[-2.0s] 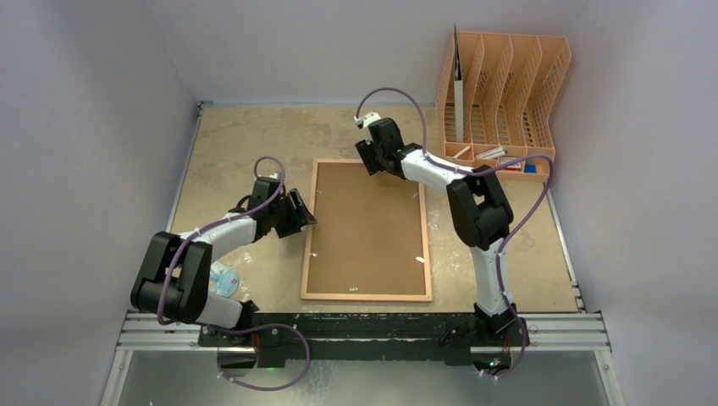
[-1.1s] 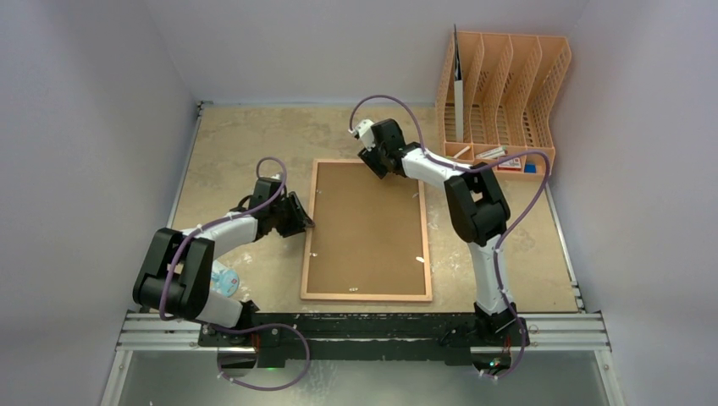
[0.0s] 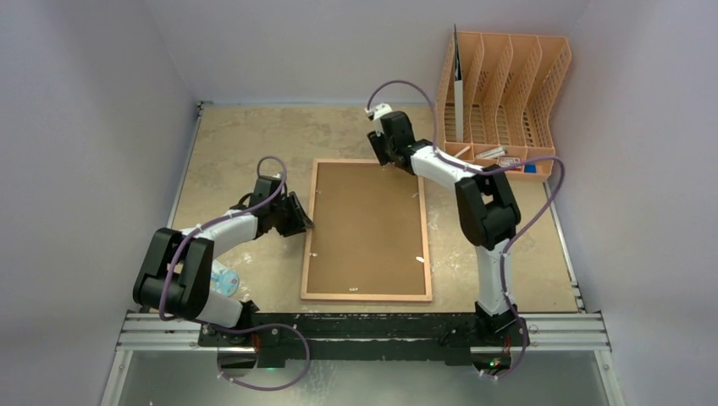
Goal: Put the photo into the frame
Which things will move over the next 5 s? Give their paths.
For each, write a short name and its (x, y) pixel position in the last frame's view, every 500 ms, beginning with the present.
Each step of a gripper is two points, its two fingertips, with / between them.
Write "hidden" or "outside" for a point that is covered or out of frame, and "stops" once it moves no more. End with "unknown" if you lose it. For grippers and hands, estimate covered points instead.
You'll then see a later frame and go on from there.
robot's right gripper: (383, 153)/(396, 146) (405, 164)/(425, 168) (415, 184)/(430, 193) (416, 189)/(427, 196) (415, 191)/(427, 200) (418, 196)/(427, 204) (418, 196)/(427, 204) (420, 201)/(427, 207) (415, 203)/(425, 209) (417, 209)/(426, 212) (420, 210)/(423, 211)

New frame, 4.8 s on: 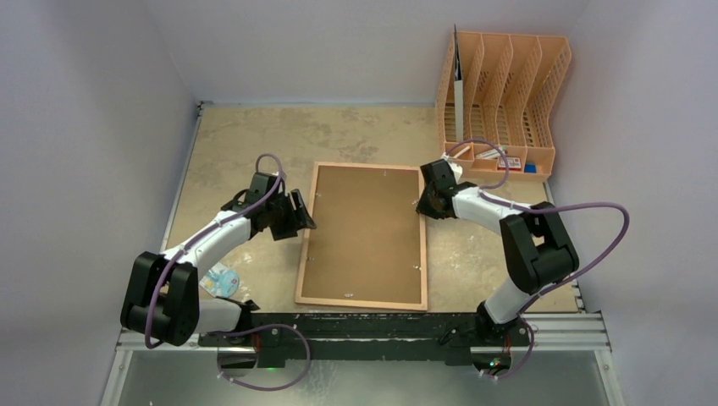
pink wooden picture frame: (363, 234) (346, 212) (342, 204) stops
robot's left gripper: (297, 233)/(314, 226) (292, 230)/(310, 222) (275, 239)/(294, 228) (277, 243)/(285, 238) (273, 250)/(283, 243) (277, 250)/(285, 245) (277, 250)/(285, 245) (277, 250)/(285, 245) (277, 250)/(284, 245) (270, 238)/(284, 229) (264, 220)/(290, 206)
robot's right gripper: (421, 210)/(424, 212) (405, 202)/(408, 205) (402, 189)/(415, 201) (346, 196)/(352, 196) (298, 240)/(303, 238) (300, 243)/(301, 242) (298, 247)/(298, 247) (299, 252)/(299, 252) (299, 250)/(302, 249) (332, 193)/(340, 192) (392, 184)/(413, 190)

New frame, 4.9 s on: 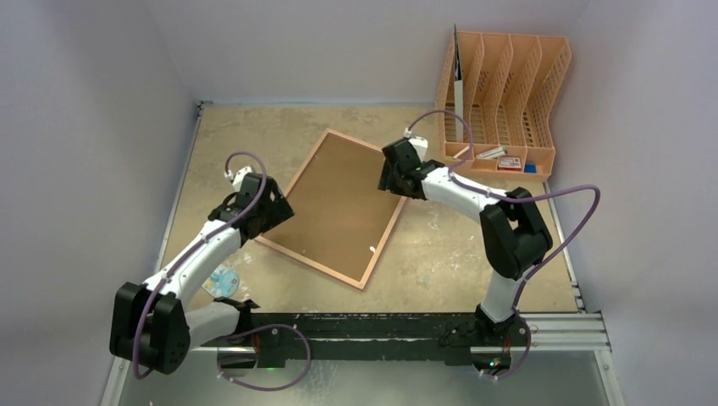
pink wooden picture frame: (342, 204) (342, 204) (349, 212) (353, 220) (353, 224) (353, 224) (353, 224) (353, 224) (354, 224) (360, 224) (365, 223)
robot's left gripper: (264, 226)/(288, 212) (274, 188)/(297, 177) (291, 194)/(299, 190) (292, 229)/(299, 226) (288, 240)/(298, 234) (289, 244)/(299, 239) (290, 244)/(300, 238) (291, 244)/(301, 238) (291, 245)/(301, 239) (298, 245)/(309, 238) (292, 228)/(307, 219)
robot's right gripper: (387, 184)/(408, 189) (402, 181)/(424, 191) (404, 189)/(422, 199) (404, 183)/(419, 190) (404, 177)/(419, 183) (405, 185)/(420, 193) (403, 189)/(413, 195) (407, 192)/(412, 194) (405, 190)/(416, 196) (401, 177)/(421, 184) (358, 202)/(375, 203)

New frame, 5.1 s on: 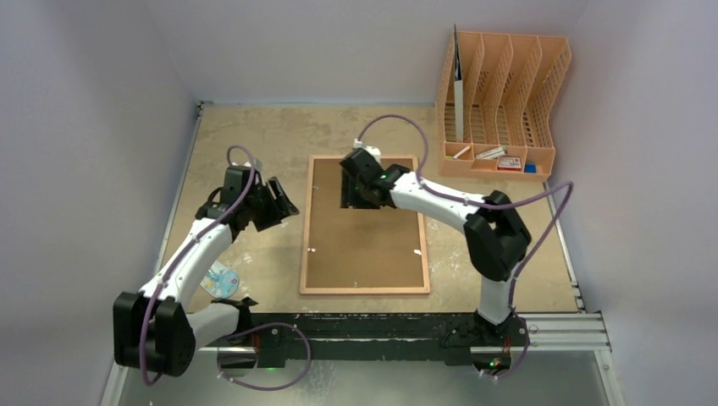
pink wooden picture frame: (365, 223) (365, 223) (365, 223) (364, 222) (362, 221) (361, 219) (361, 216) (360, 211) (354, 203) (341, 196) (336, 189)
robot's left gripper: (281, 220)/(297, 211) (243, 226)/(263, 215) (242, 229)/(261, 217) (250, 242)/(268, 228) (267, 249)/(284, 235) (291, 242)/(306, 230) (307, 238)/(312, 234) (309, 235)/(314, 230) (303, 198)/(308, 195) (293, 184)/(300, 183) (301, 165)/(309, 166)
robot's right gripper: (344, 204)/(362, 204) (300, 215)/(316, 214) (305, 216)/(318, 215) (305, 216)/(314, 215) (308, 216)/(310, 215) (303, 209)/(306, 209) (303, 206)/(305, 206) (305, 189)/(329, 187) (324, 166)/(352, 161) (308, 139)/(340, 142) (305, 133)/(335, 137)

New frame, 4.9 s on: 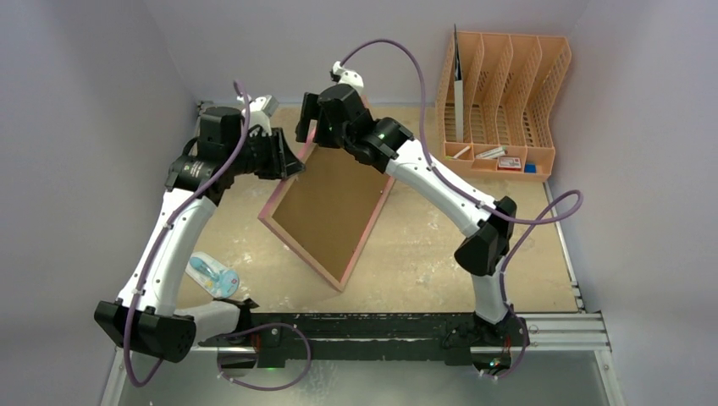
pink wooden picture frame: (335, 188) (339, 190) (348, 191) (366, 194) (382, 195) (382, 195) (384, 195) (396, 194) (408, 192) (415, 192) (412, 188)
robot's left gripper: (297, 166)/(304, 166) (306, 166)/(313, 168) (314, 169)/(322, 172) (325, 174)/(333, 184) (319, 173)/(333, 180) (337, 190)/(347, 188) (359, 182)/(366, 181) (379, 180)/(385, 179) (384, 170)/(391, 171) (356, 181)/(370, 180) (335, 185)/(351, 183)
robot's right gripper: (300, 128)/(331, 132) (318, 135)/(343, 141) (332, 135)/(348, 140) (330, 148)/(354, 154) (349, 154)/(353, 154) (349, 153)/(353, 154) (351, 152)/(355, 153) (362, 143)/(381, 144) (381, 139)/(393, 139) (397, 133)/(408, 132) (405, 134)/(413, 133)

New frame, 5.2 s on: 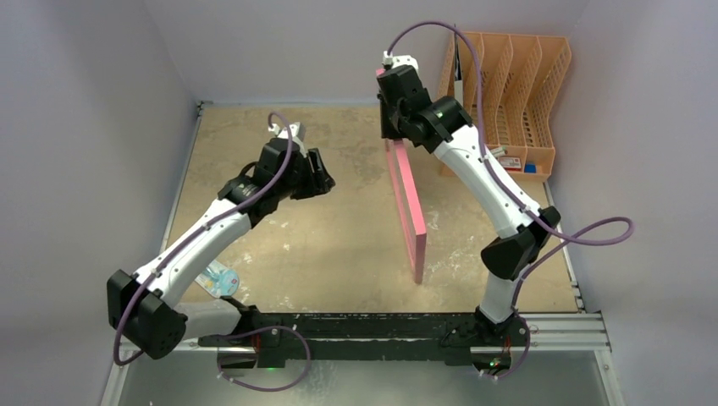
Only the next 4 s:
pink wooden picture frame: (403, 183) (374, 189) (351, 196) (348, 206) (345, 217) (343, 224) (346, 218) (348, 212) (347, 210)
robot's left gripper: (316, 185)/(333, 181) (286, 181)/(305, 176) (288, 189)/(307, 184) (297, 196)/(316, 191) (281, 200)/(302, 192) (265, 236)/(288, 224) (282, 226)/(303, 216) (284, 205)/(306, 195) (263, 174)/(292, 162)
robot's right gripper: (387, 125)/(395, 125) (361, 122)/(367, 123) (374, 156)/(380, 159) (370, 180)/(378, 183) (381, 174)/(390, 178) (391, 174)/(408, 179) (378, 196)/(396, 199) (380, 182)/(398, 186) (414, 129)/(438, 137)

